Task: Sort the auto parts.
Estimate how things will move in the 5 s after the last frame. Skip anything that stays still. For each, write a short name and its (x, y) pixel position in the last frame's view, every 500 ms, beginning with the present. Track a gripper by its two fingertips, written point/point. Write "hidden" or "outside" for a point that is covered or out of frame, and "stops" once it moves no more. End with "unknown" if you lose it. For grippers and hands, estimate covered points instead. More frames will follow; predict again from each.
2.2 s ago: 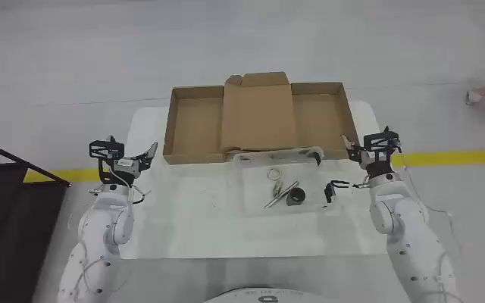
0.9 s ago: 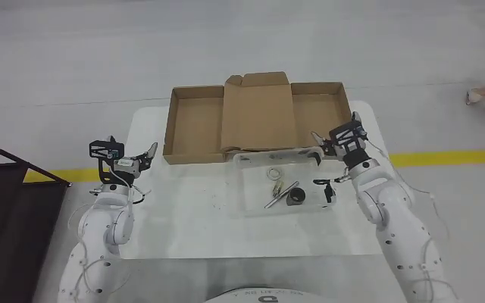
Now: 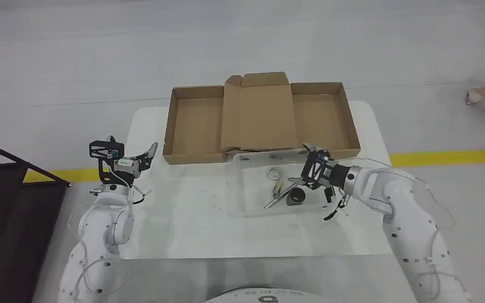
black cylindrical sleeve: (296, 197) (296, 197) (296, 197) (296, 197) (295, 196) (293, 192) (304, 166) (309, 143) (312, 121) (314, 119) (316, 122)
robot's right gripper: (288, 184)/(304, 144) (289, 190)/(293, 168) (295, 195)/(299, 174) (295, 196)/(299, 175) (293, 196)/(296, 177) (293, 187)/(293, 186) (305, 164)/(305, 163) (328, 117)/(329, 116) (318, 109)/(319, 109) (323, 115)/(324, 115) (301, 116)/(333, 102)

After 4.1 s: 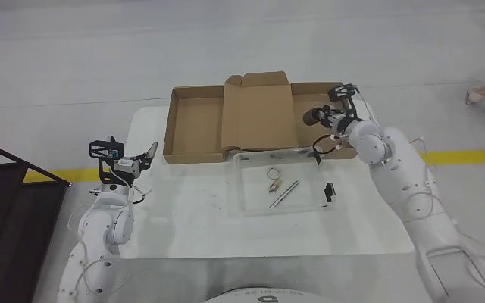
black cylindrical sleeve: (313, 117) (315, 120) (317, 123) stops
silver metal rod: (284, 194) (284, 194) (284, 194) (284, 194) (284, 194) (284, 194) (284, 194) (284, 194) (284, 194) (281, 194) (279, 185)
robot's right gripper: (317, 111)/(318, 111) (320, 116)/(327, 115) (300, 124)/(331, 104) (295, 141)/(321, 113) (283, 163)/(303, 125) (286, 183)/(297, 139) (286, 194)/(284, 158) (290, 196)/(287, 175) (294, 198)/(289, 178) (294, 195)/(290, 181) (301, 183)/(301, 182)

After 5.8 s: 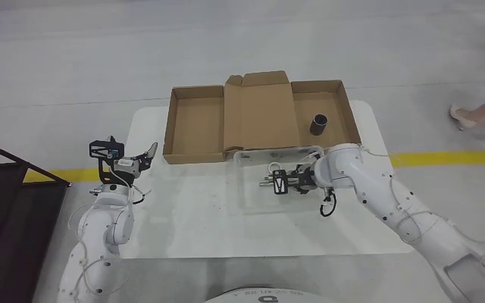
silver metal rod: (279, 183) (279, 183) (280, 181) (287, 180) (291, 180) stops
robot's right gripper: (290, 190)/(288, 177) (286, 190)/(284, 180) (287, 183)/(287, 182) (296, 182)/(296, 181) (296, 193)/(295, 174) (290, 192)/(290, 177) (290, 192)/(290, 177) (290, 192)/(290, 177) (291, 200)/(289, 167) (292, 203)/(291, 169) (288, 188)/(288, 181)

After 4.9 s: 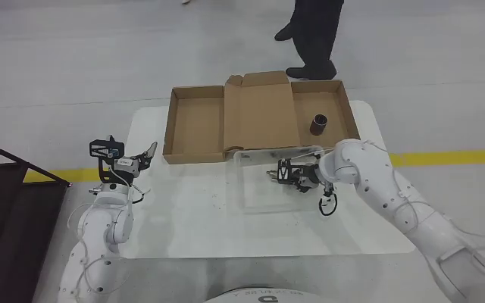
silver metal rod: (290, 182) (295, 172) (300, 163) (305, 153) (317, 136) (332, 117) (331, 123) (330, 128) (328, 132) stops
robot's left gripper: (108, 138)/(158, 143) (108, 138)/(158, 143) (108, 138)/(158, 143) (108, 138)/(158, 143) (108, 138)/(158, 143) (108, 138)/(158, 143) (108, 138)/(158, 143) (108, 138)/(158, 143) (108, 138)/(158, 143) (144, 128)/(192, 146) (184, 133)/(225, 159)
robot's right gripper: (289, 189)/(289, 180) (287, 184)/(287, 183) (289, 173)/(289, 171) (299, 156)/(300, 155) (300, 155)/(301, 153) (329, 116)/(330, 115) (333, 116)/(334, 116) (313, 116)/(342, 107) (342, 126)/(375, 98) (347, 134)/(379, 104) (347, 134)/(379, 104)

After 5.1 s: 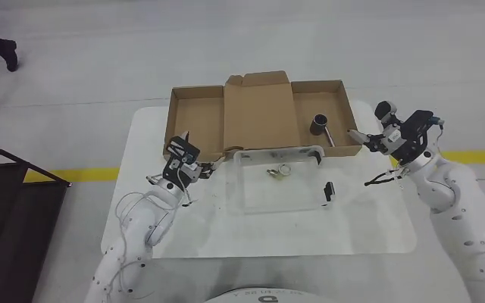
brass fitting: (275, 174) (275, 174) (275, 174) (275, 174) (275, 174) (277, 175) (282, 172) (278, 166) (264, 163) (220, 142) (194, 130)
robot's left gripper: (184, 132)/(226, 158) (249, 144)/(280, 180) (260, 153)/(289, 185) (265, 160)/(294, 189) (262, 159)/(291, 185) (264, 160)/(292, 185) (279, 167)/(290, 178) (272, 152)/(285, 163) (265, 155)/(276, 168) (210, 120)/(223, 128) (190, 126)/(203, 130)

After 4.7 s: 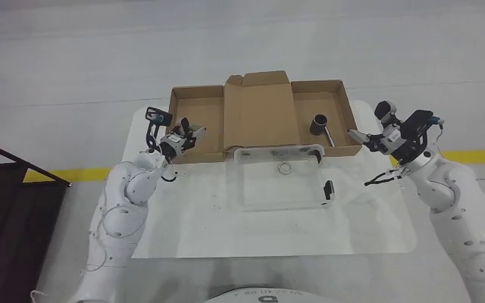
brass fitting: (194, 129) (195, 131) (204, 138) (211, 143) stops
robot's left gripper: (189, 122)/(203, 127) (189, 124)/(203, 129) (176, 125)/(209, 134) (159, 112)/(195, 121) (137, 120)/(173, 124) stops
robot's right gripper: (347, 134)/(379, 104) (347, 134)/(379, 104) (347, 134)/(379, 104) (323, 149)/(349, 114) (321, 166)/(339, 122) (296, 185)/(302, 159) (285, 183)/(293, 165) (281, 175)/(292, 159) (282, 170)/(293, 157) (282, 176)/(291, 164) (285, 171)/(285, 171)

